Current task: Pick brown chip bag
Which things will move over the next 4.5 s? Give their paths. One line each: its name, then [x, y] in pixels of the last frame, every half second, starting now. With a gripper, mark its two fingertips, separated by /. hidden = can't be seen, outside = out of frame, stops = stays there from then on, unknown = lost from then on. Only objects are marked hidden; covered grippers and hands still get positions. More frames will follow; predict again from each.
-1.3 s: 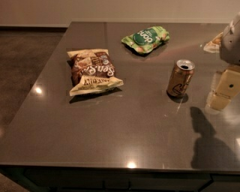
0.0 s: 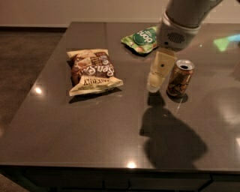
brown chip bag: [94, 72] [94, 72] [94, 72] [94, 72] [94, 72] [96, 68] [100, 63] [96, 54] [91, 45] [86, 39]
robot gripper: [151, 91]/[160, 40] [121, 87]/[140, 46] [91, 83]/[120, 52] [84, 82]/[118, 55] [83, 81]/[120, 57] [90, 78]/[113, 63] [101, 71]/[108, 61] [97, 60]/[105, 52] [92, 50]/[99, 43] [88, 43]/[95, 36]

